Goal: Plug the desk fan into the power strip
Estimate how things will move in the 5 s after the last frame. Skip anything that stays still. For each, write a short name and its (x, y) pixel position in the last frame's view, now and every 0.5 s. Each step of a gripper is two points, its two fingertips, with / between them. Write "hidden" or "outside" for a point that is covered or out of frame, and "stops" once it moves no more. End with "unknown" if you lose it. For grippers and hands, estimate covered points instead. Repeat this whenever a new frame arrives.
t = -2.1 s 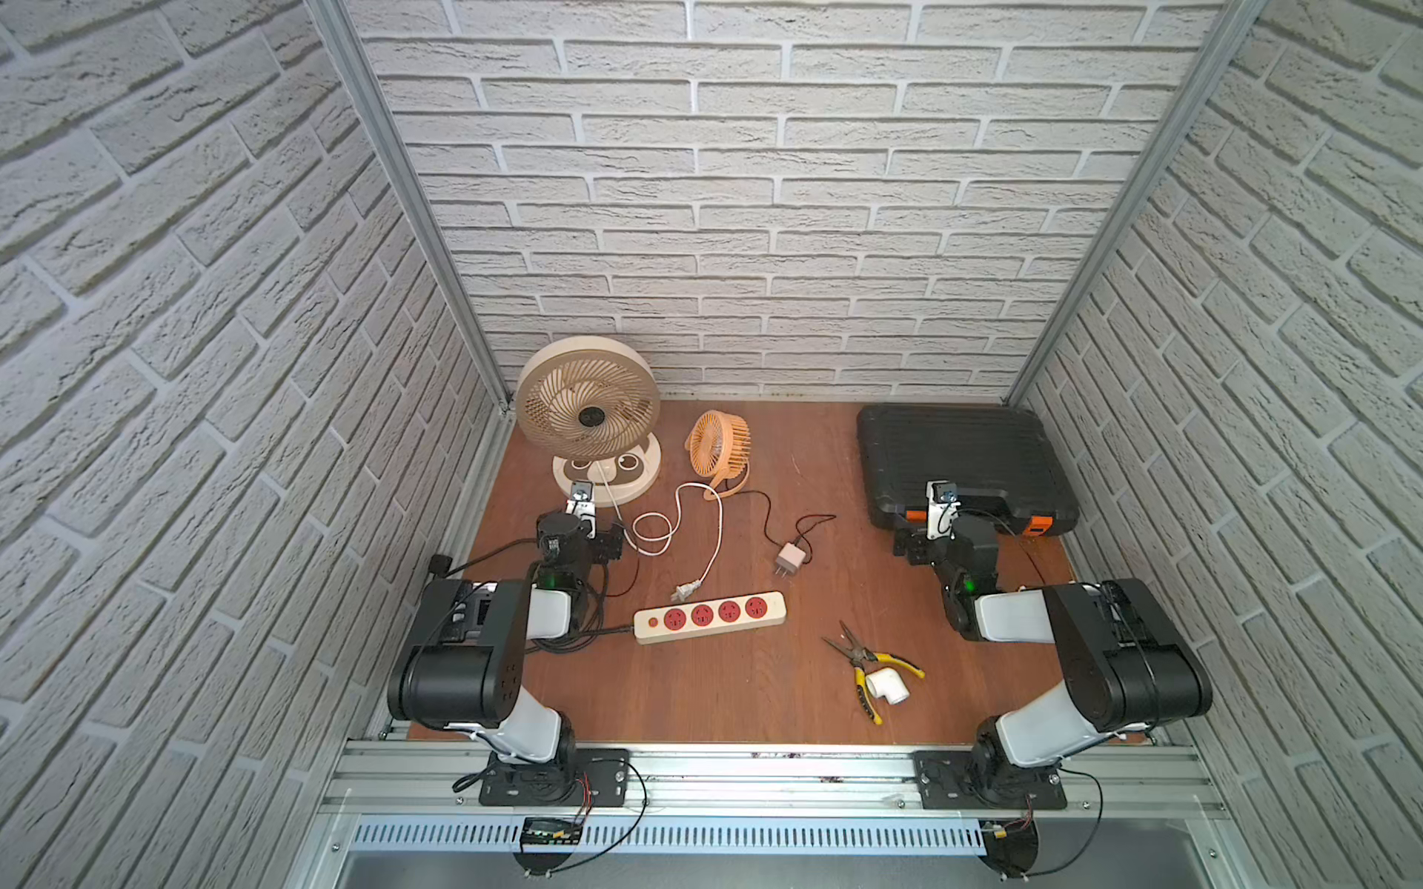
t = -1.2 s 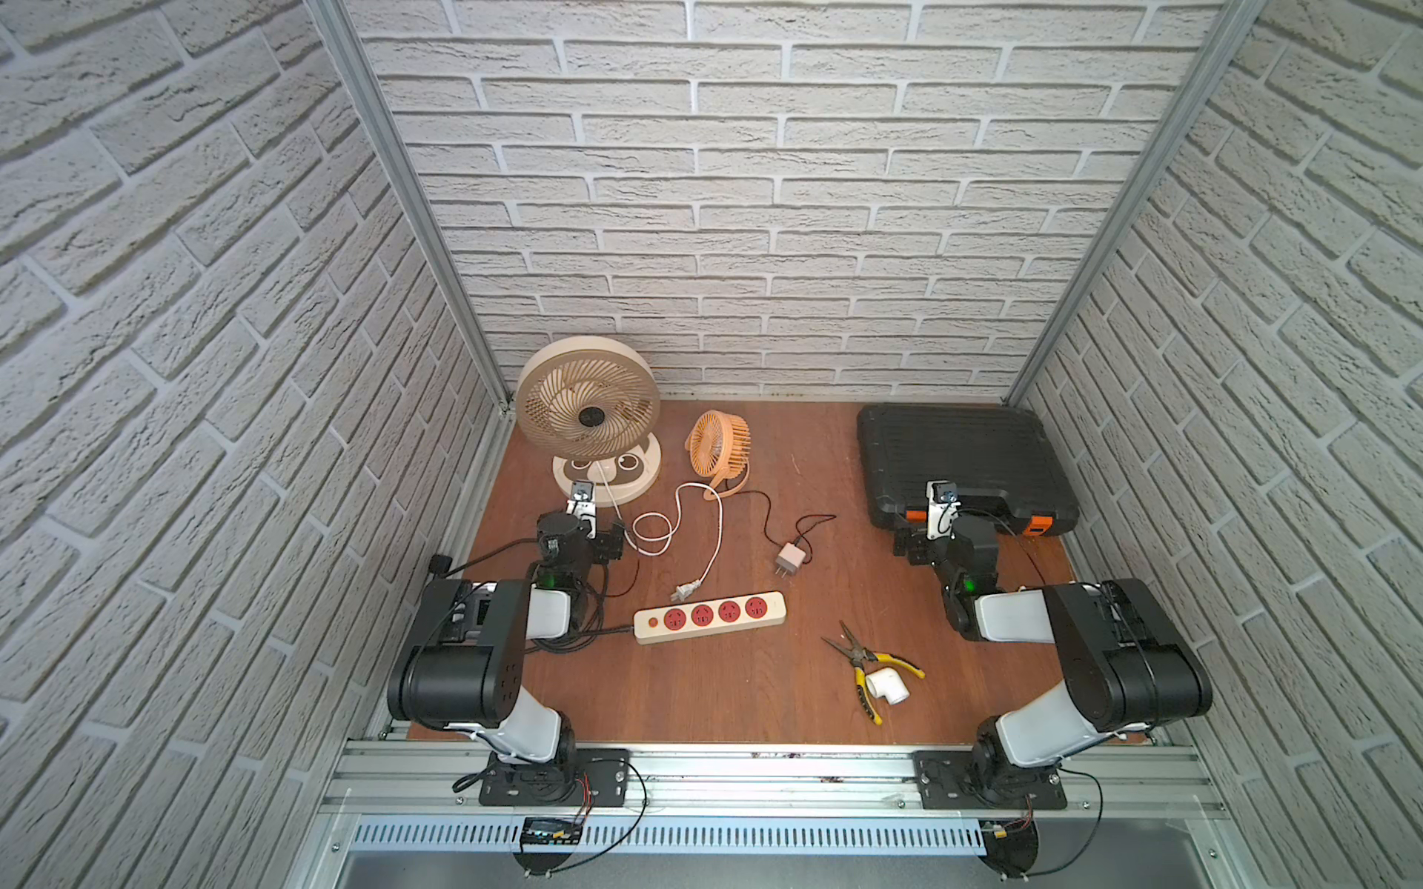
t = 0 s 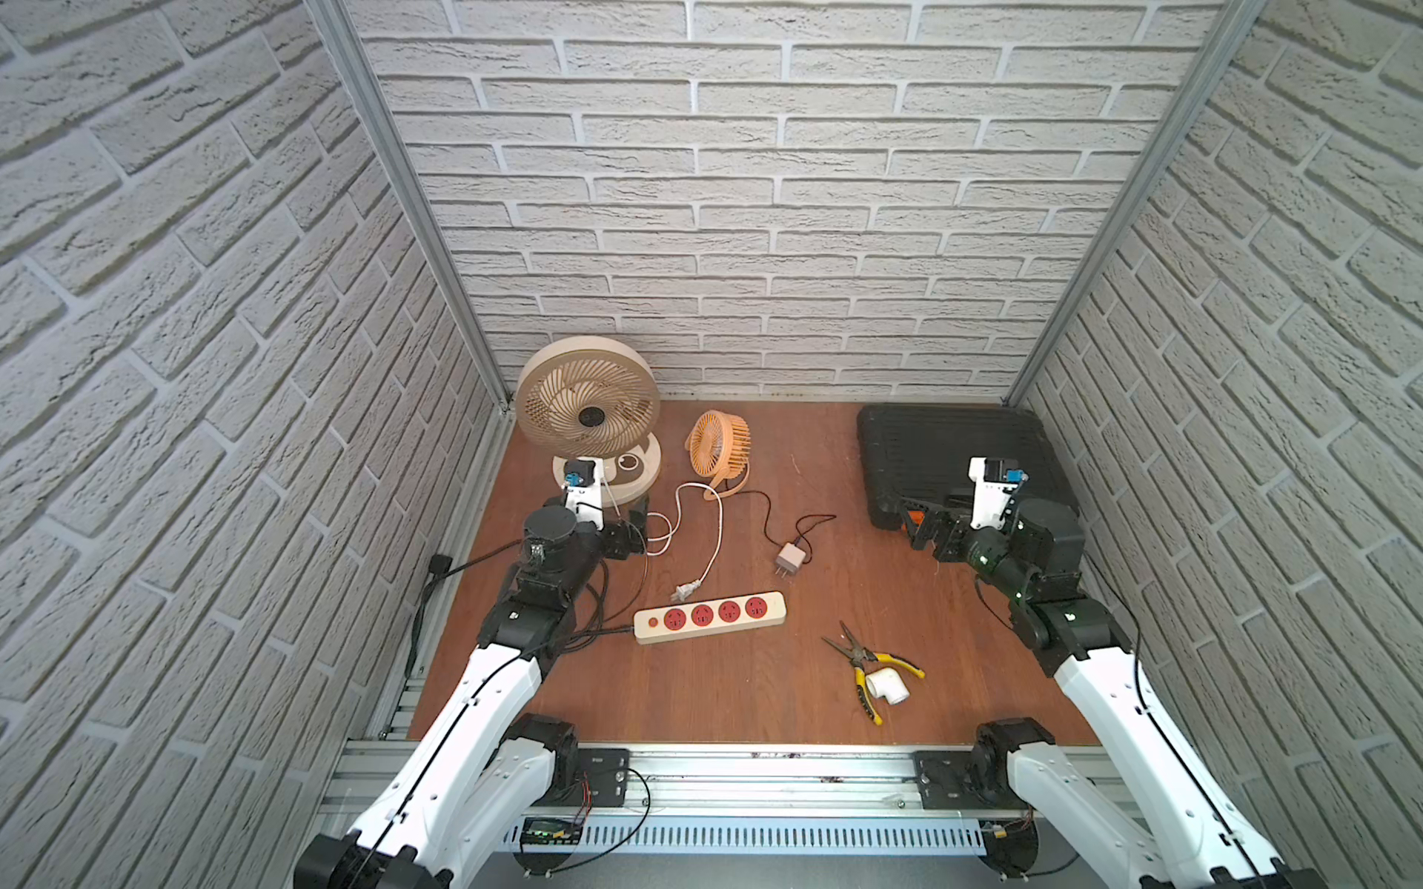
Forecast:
white fan plug: (685, 591) (685, 591) (685, 591) (685, 591) (685, 592) (693, 592) (698, 578) hidden (732, 560) stops
robot's left gripper: (588, 490)/(646, 497) (621, 553)/(668, 556) (667, 552)/(716, 554) (686, 567)/(716, 580) (690, 581)/(707, 588) (700, 584)/(705, 587) (714, 550)/(720, 552) (747, 544)/(752, 546) (735, 540)/(739, 542) stops
robot's right gripper: (901, 501)/(947, 504) (887, 536)/(925, 541) (878, 535)/(914, 542) (876, 537)/(910, 543) (874, 538)/(909, 545) (871, 540)/(905, 548) (817, 549)/(839, 548) (778, 570)/(789, 564) (767, 567)/(772, 554) (738, 570)/(737, 561) (735, 572)/(735, 561)

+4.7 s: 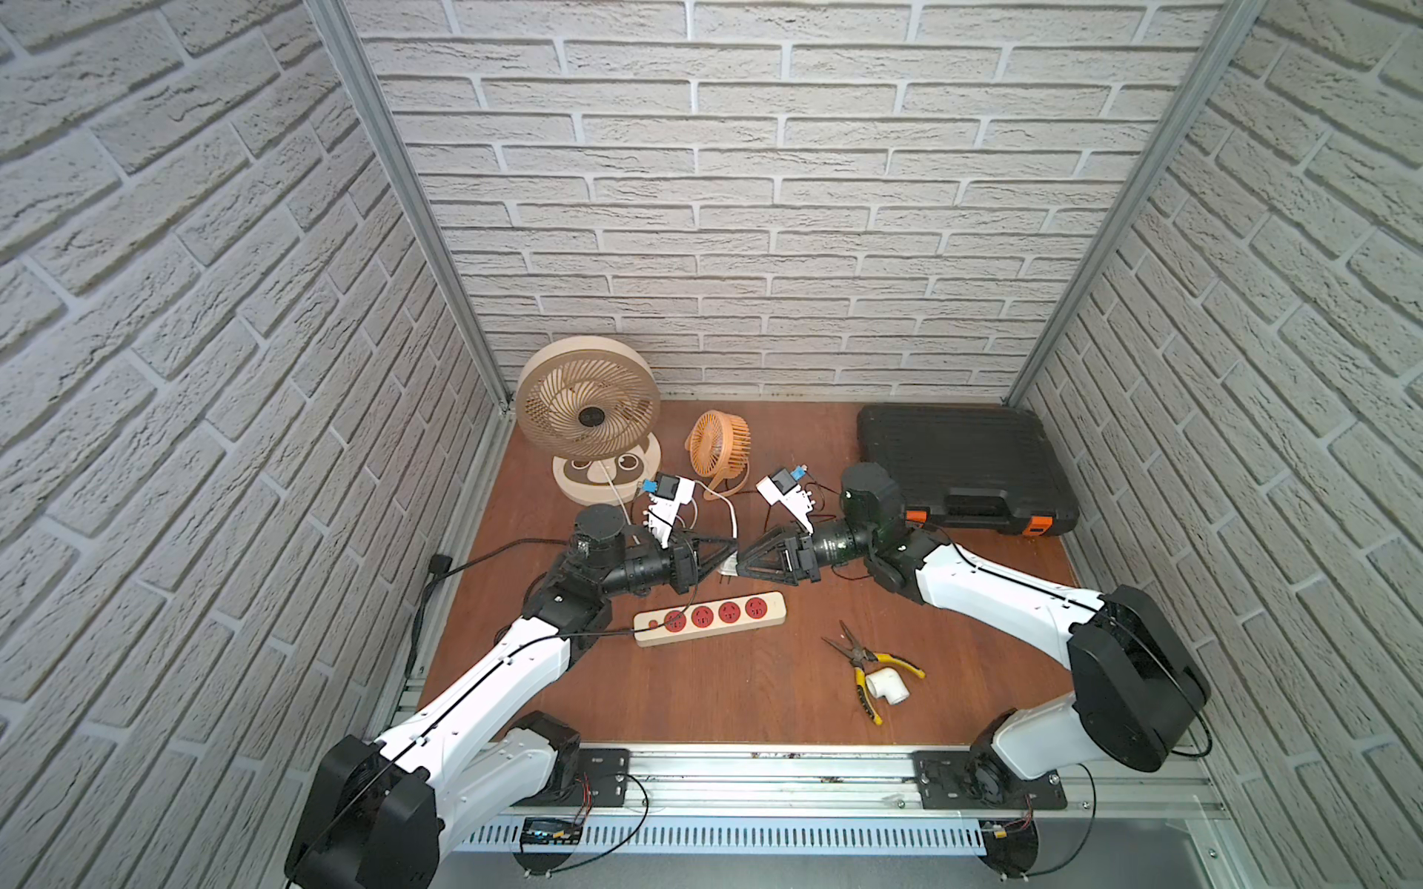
white fan plug: (732, 567) (732, 569) (738, 571) (743, 574) (745, 578) (746, 578) (746, 578) (730, 580) (710, 581) (683, 601) (673, 612)
robot's left gripper: (735, 544)/(738, 546) (737, 547)/(740, 549) (742, 547)/(745, 549) (747, 551)/(748, 553) (747, 553)/(749, 555) (748, 555)/(750, 557) (722, 536)/(746, 556) (635, 555)/(679, 549) (611, 626)/(654, 606) (612, 640)/(645, 619) (614, 644)/(642, 620)
robot's right gripper: (737, 571)/(736, 561) (738, 571)/(740, 559) (744, 569)/(740, 559) (740, 568)/(737, 563) (741, 579)/(737, 571) (743, 584)/(740, 579) (741, 583)/(740, 578) (727, 581)/(729, 574) (706, 584)/(708, 575) (677, 611)/(678, 600) (670, 630)/(670, 619)

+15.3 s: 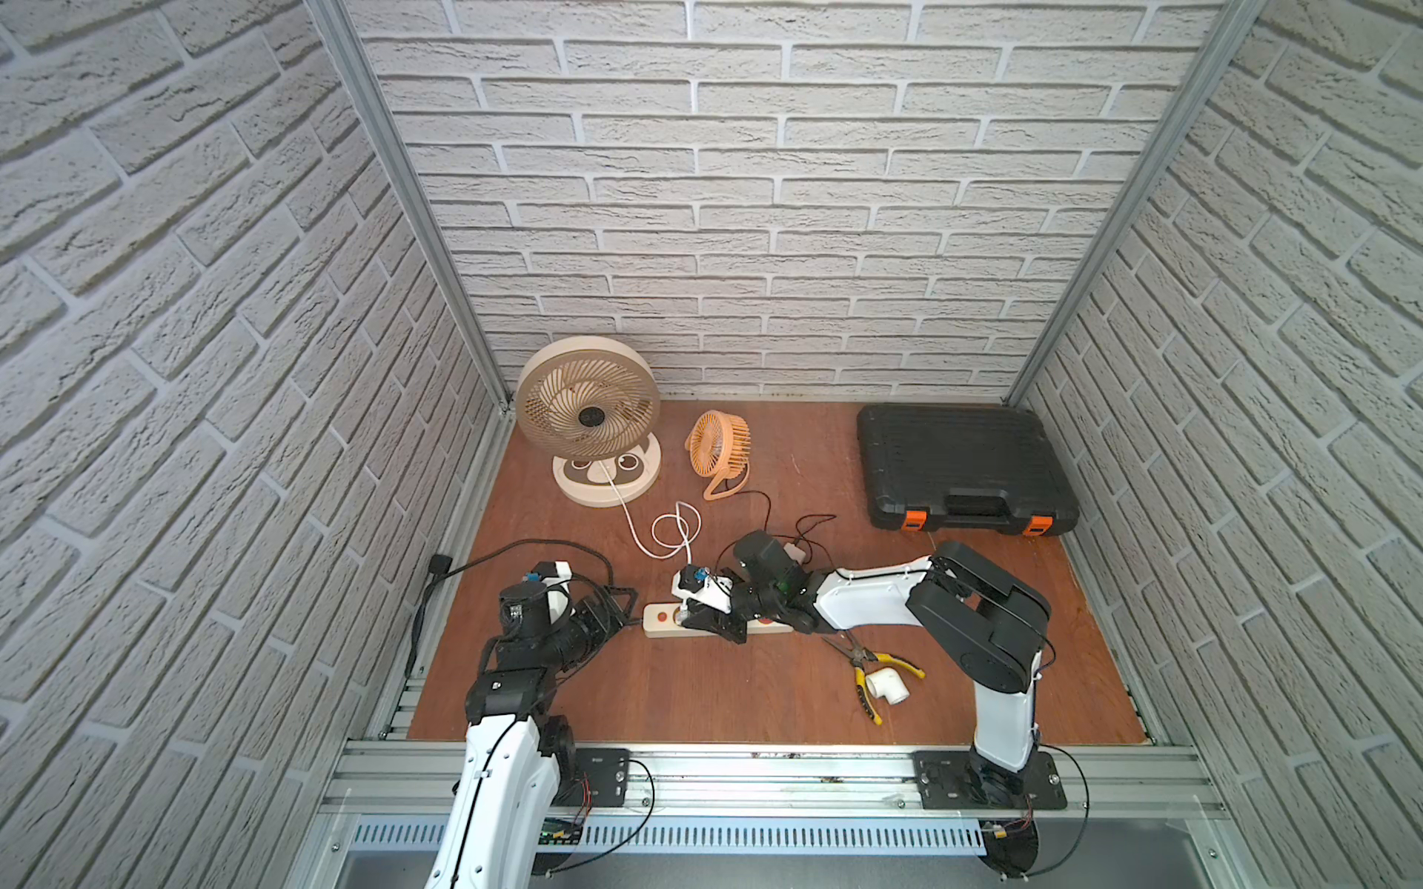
robot's left gripper: (607, 619)/(635, 594) (607, 619)/(635, 594) (609, 615)/(639, 587) (633, 616)/(668, 604) (650, 619)/(693, 618) (686, 574)/(739, 589) (720, 547)/(771, 566) (756, 534)/(795, 550) (777, 543)/(802, 555) (776, 545)/(806, 562) (777, 552)/(805, 568)
robot's right gripper: (689, 623)/(691, 609) (706, 617)/(710, 598) (735, 635)/(752, 582) (776, 629)/(805, 578) (798, 620)/(834, 584) (813, 590)/(854, 574) (854, 572)/(900, 571) (871, 584)/(918, 583) stops

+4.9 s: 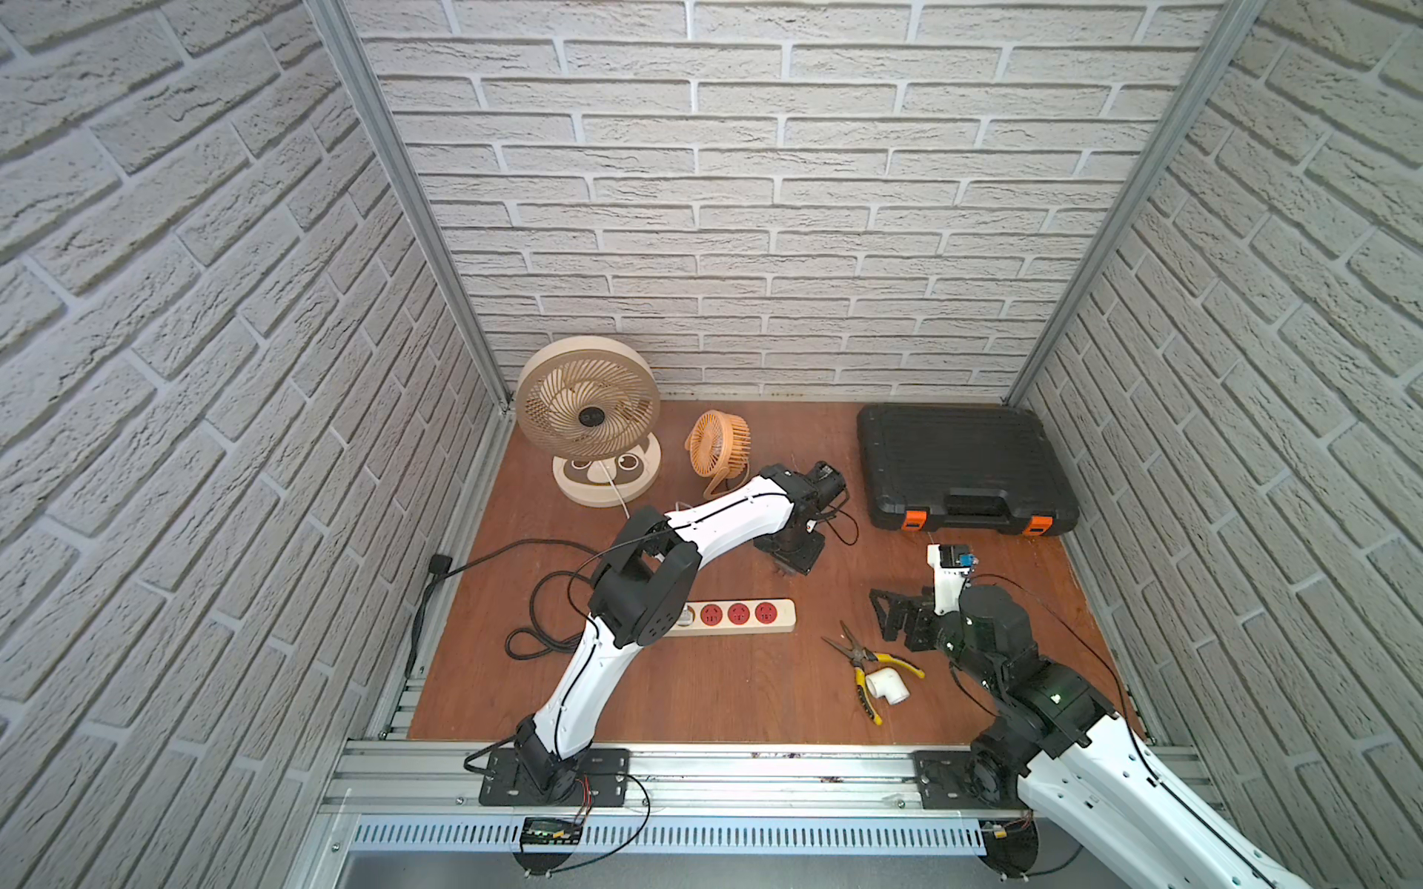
robot's left gripper: (778, 550)/(806, 566) (780, 553)/(805, 568) (781, 558)/(802, 571) (771, 547)/(792, 562) (759, 547)/(779, 564) (755, 548)/(775, 568) stops
robot's right gripper: (873, 592)/(924, 590) (873, 593)/(923, 590) (872, 593)/(922, 590) (864, 596)/(912, 592) (834, 597)/(865, 593) (807, 563)/(825, 565) (789, 546)/(801, 552) (770, 540)/(780, 545) (760, 550)/(769, 553) (756, 559)/(765, 561) (755, 568)/(763, 569)

